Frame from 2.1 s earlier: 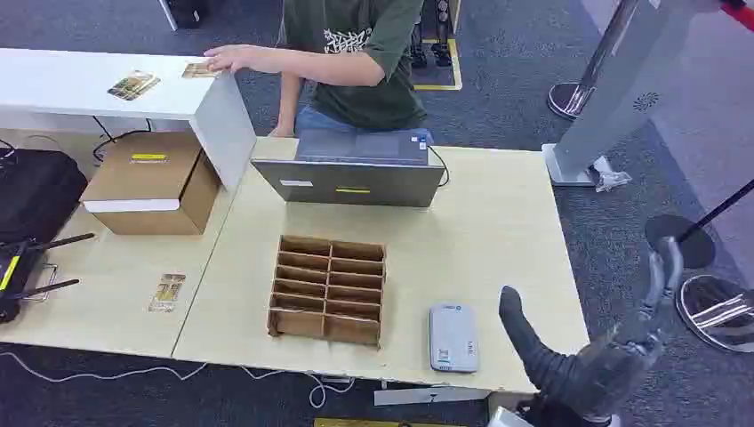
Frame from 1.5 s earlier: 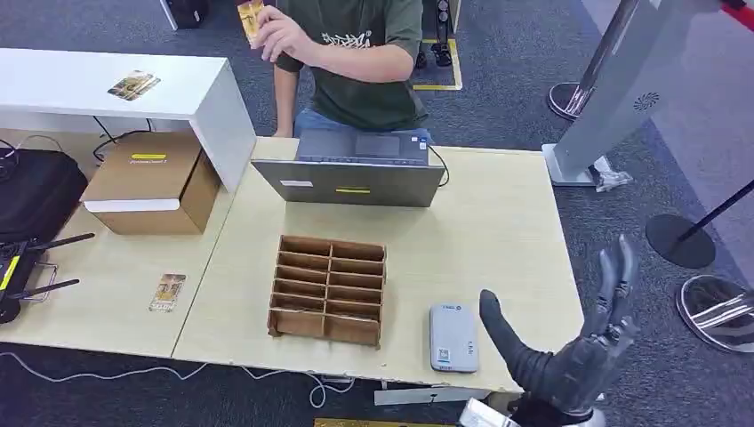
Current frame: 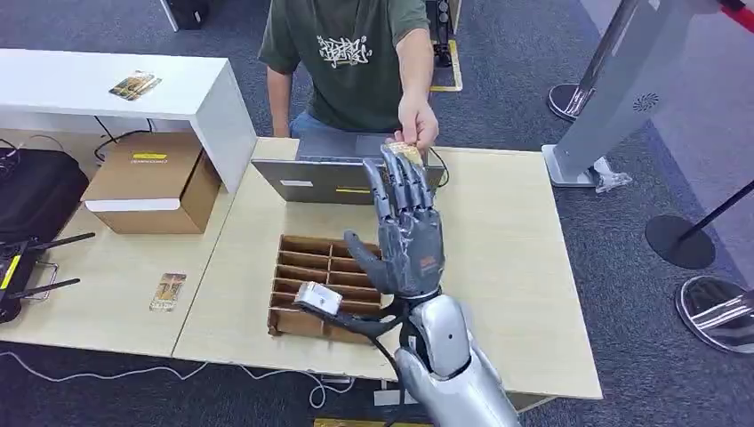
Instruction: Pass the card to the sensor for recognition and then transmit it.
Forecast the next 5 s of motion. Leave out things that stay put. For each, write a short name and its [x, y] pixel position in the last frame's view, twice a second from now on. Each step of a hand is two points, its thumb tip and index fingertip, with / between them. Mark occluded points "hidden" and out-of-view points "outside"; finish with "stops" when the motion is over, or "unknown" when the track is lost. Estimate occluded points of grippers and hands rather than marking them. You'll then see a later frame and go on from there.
gold printed card: [405, 158] [365, 137] [345, 164] [371, 168] [395, 166] [402, 166] [407, 166] [411, 166] [413, 170] [415, 159] [420, 163]
right robot hand: [349, 235]/[366, 162] [319, 190]/[310, 117] [343, 189]/[324, 110] [373, 184]/[365, 104] [397, 180]/[395, 103] [403, 176]/[401, 115] [411, 173]/[409, 132] [422, 169]/[418, 150] [417, 172]/[419, 122] [418, 181]/[426, 111] [425, 180]/[435, 112]
human hand on the right: [409, 144]/[421, 147] [369, 111]/[378, 123] [352, 138]/[364, 144] [375, 149]/[385, 154] [397, 153]/[408, 156] [405, 157]/[417, 158] [410, 154]/[423, 155] [416, 149]/[429, 152] [419, 152]/[430, 153] [420, 144]/[433, 146] [423, 151]/[436, 153]

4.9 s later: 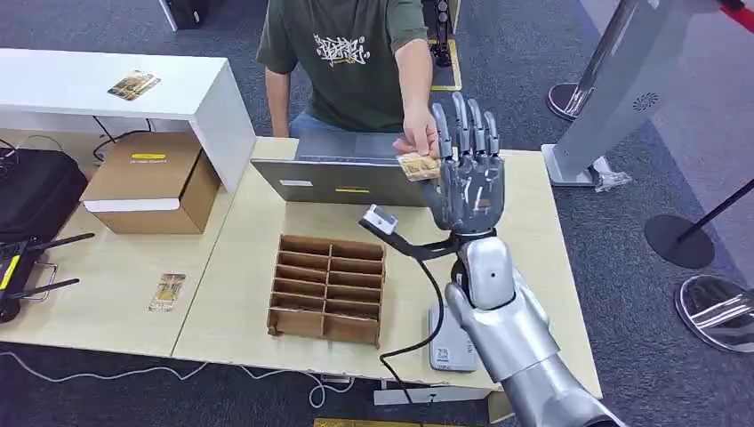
gold printed card: [419, 166] [424, 152] hidden [435, 154] [441, 157] [469, 162] [498, 200] [501, 237] [486, 263] [472, 289] [461, 300]
right robot hand: [424, 183]/[436, 106] [428, 169]/[430, 136] [432, 159]/[435, 145] [438, 160]/[450, 147] [450, 163]/[462, 149] [479, 168]/[492, 155] [508, 205]/[522, 192] [510, 240]/[524, 231] [496, 266]/[509, 257] [481, 292]/[494, 283] [470, 302]/[483, 291]
human hand on the right: [423, 153]/[435, 156] [425, 140]/[442, 142] [424, 131]/[435, 133] [411, 78]/[403, 85] outside outside outside outside outside outside outside

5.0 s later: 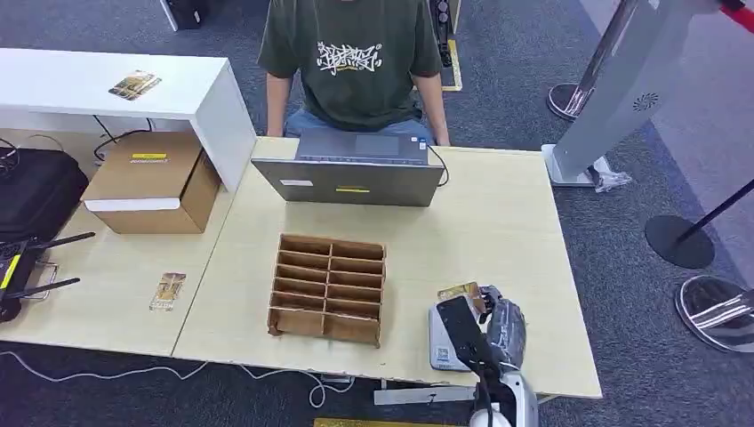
gold printed card: [461, 300] [469, 301] [479, 306] [477, 306] [472, 311] [468, 315] [467, 301] [464, 263] [461, 226] [426, 180] [383, 137]
right robot hand: [470, 302]/[483, 291] [478, 306]/[492, 294] [488, 310]/[502, 298] [487, 311]/[500, 299] [481, 315]/[494, 302] [478, 318]/[491, 306] [477, 304]/[488, 291] [472, 267]/[484, 255] [467, 230]/[480, 218] [426, 186]/[436, 177] [383, 142]/[388, 126]
human hand on the right: outside outside outside outside outside outside outside outside [455, 80]/[457, 90] [399, 105]/[391, 125] [390, 125]/[386, 139]

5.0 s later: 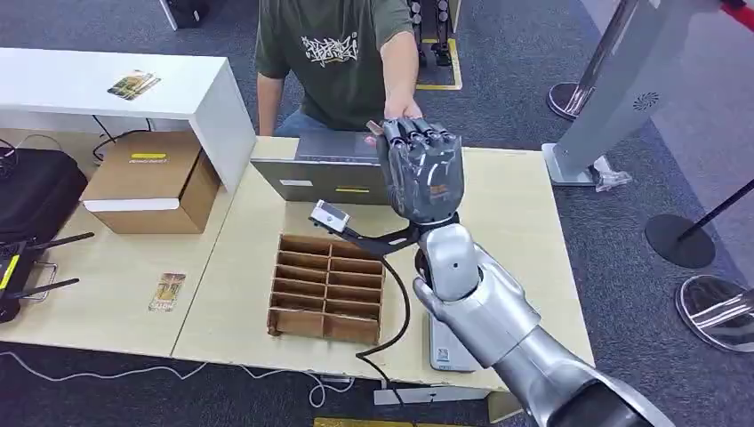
gold printed card: [383, 137] [373, 134] [372, 134] hidden [227, 58] [198, 55] [197, 61] [196, 66] stops
right robot hand: [383, 142]/[388, 126] [373, 143]/[371, 127] [369, 146]/[364, 124] [366, 160]/[349, 99] [368, 168]/[354, 98] [384, 188]/[382, 116] [412, 238]/[428, 172] [440, 288]/[473, 227] [447, 318]/[488, 258] [417, 337]/[444, 273] [389, 353]/[397, 287]
human hand on the right: [390, 125]/[386, 139] [381, 127]/[378, 142] [376, 125]/[375, 138] [340, 98]/[343, 109] [236, 53]/[240, 55] [231, 55]/[239, 53] [315, 91]/[325, 91] [398, 126]/[410, 130] outside outside outside

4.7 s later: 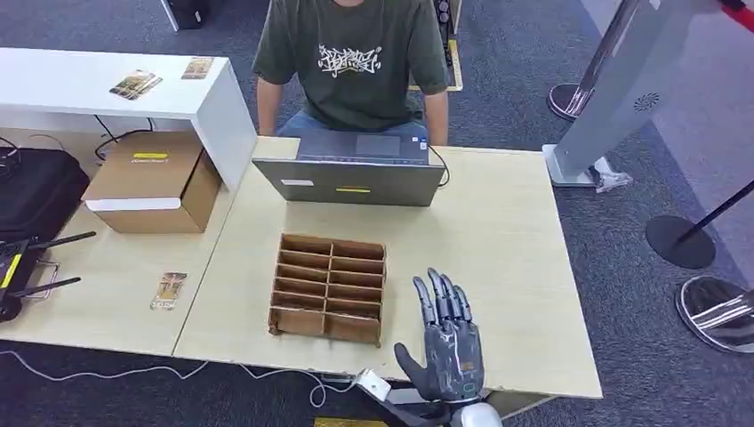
right robot hand: [399, 346]/[417, 280] [382, 358]/[384, 291] [367, 361]/[359, 295] [349, 346]/[342, 280] [334, 335]/[328, 266] [336, 335]/[331, 266] [338, 335]/[334, 266] [352, 340]/[348, 273] [363, 341]/[358, 276] [368, 339]/[365, 276] [368, 340]/[366, 279]

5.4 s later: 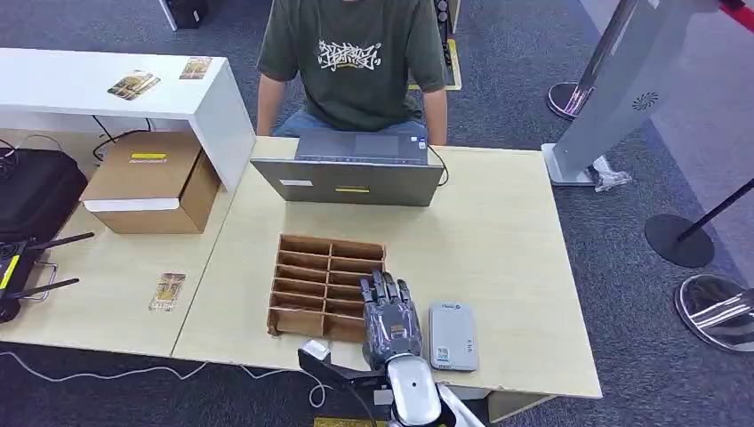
gold printed card: [352, 317] [352, 317] [352, 317] [355, 315] [359, 313] [363, 310] [373, 300] [381, 297] [390, 290] [411, 272] [433, 254]
right robot hand: [366, 341]/[364, 282] [368, 335]/[365, 271] [368, 335]/[365, 272] [369, 329]/[367, 282] [369, 321]/[368, 297] [374, 317]/[375, 295] [389, 308]/[392, 289] [395, 306]/[399, 285] [408, 297]/[413, 278] [432, 284]/[436, 269] [456, 271]/[459, 259]

